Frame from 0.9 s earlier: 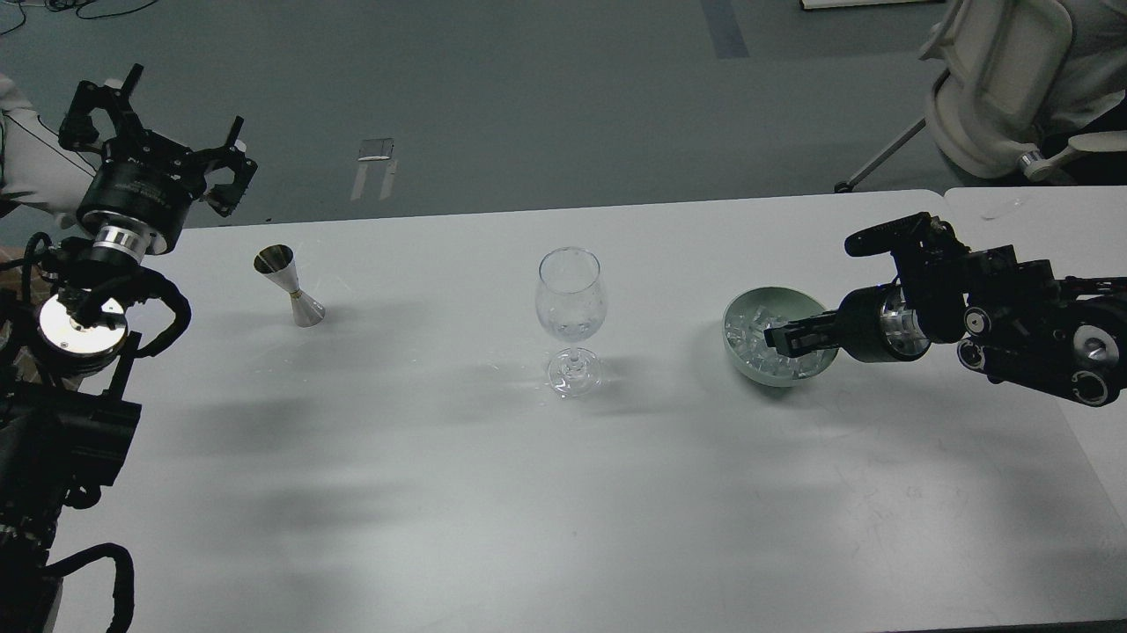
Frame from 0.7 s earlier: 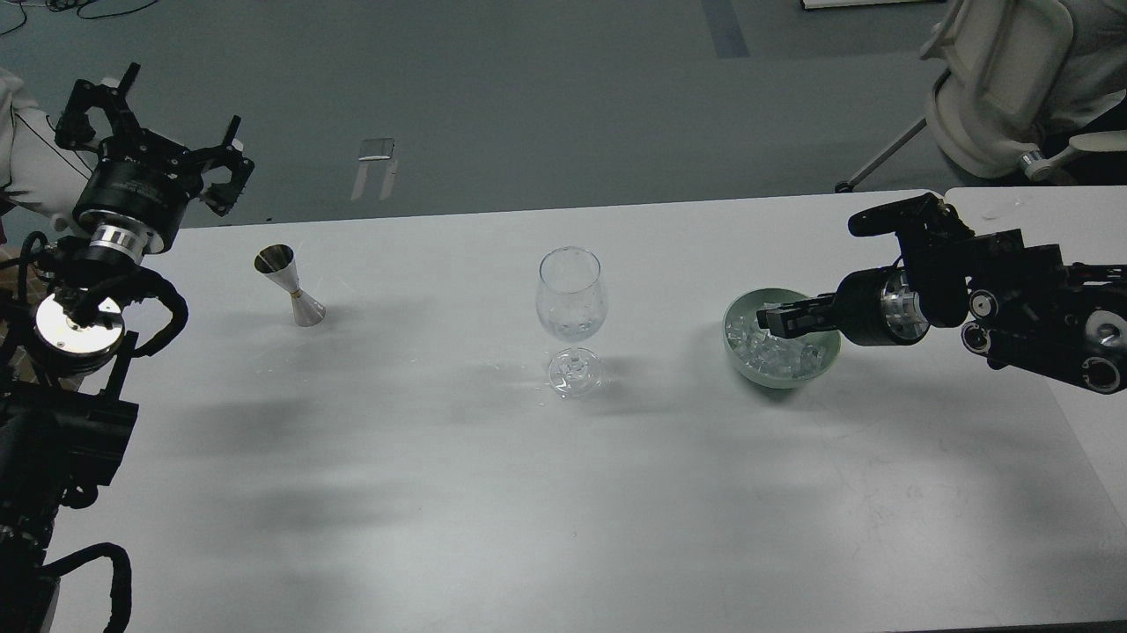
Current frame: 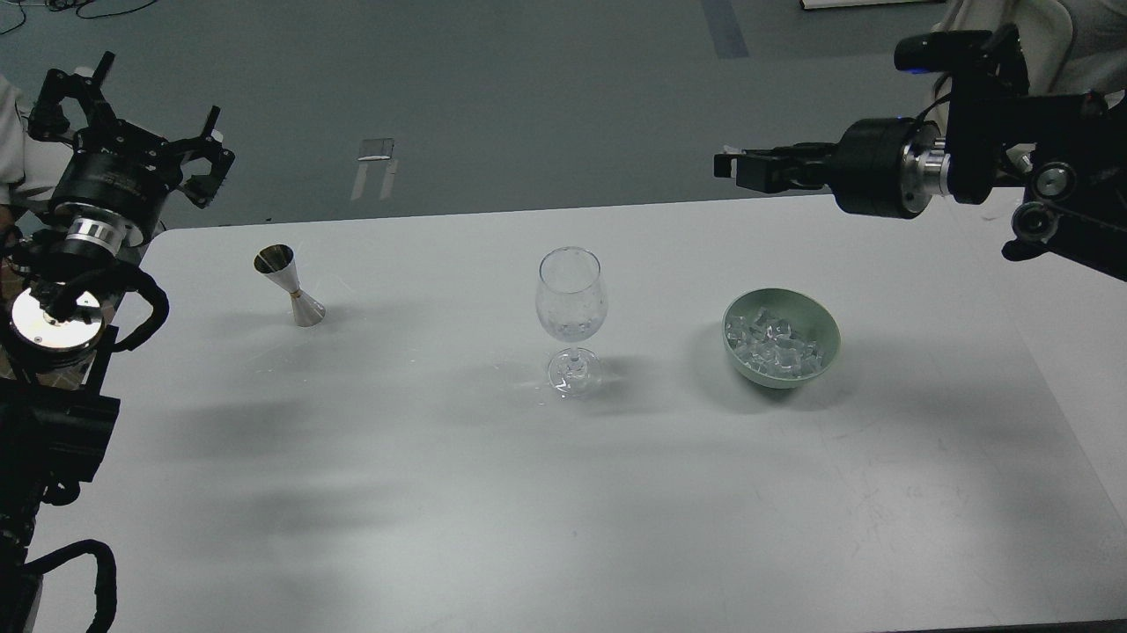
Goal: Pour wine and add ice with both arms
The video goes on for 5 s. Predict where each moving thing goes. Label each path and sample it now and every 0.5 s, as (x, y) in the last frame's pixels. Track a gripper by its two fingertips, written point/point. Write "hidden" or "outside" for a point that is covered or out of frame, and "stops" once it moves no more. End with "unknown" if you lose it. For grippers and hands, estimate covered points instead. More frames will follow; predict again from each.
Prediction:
clear ice cube: (731, 155) (613, 181) (548, 222) (540, 229) (542, 227) (546, 224) (558, 262) (572, 322) stops
robot's left gripper: (112, 60)/(209, 108) (94, 57)/(193, 105) (85, 58)/(185, 106) (87, 63)/(186, 110) (86, 62)/(186, 109) (86, 61)/(186, 109) (89, 61)/(189, 109) (86, 60)/(186, 107) (84, 62)/(183, 110) (79, 52)/(177, 106) (95, 33)/(195, 90)
robot's right gripper: (729, 171)/(729, 171) (568, 200)/(568, 200) (557, 231)/(557, 231) (539, 244)/(540, 244) (537, 242)/(548, 238) (536, 244)/(553, 238) (546, 237)/(571, 228) (535, 230)/(590, 211) outside outside outside

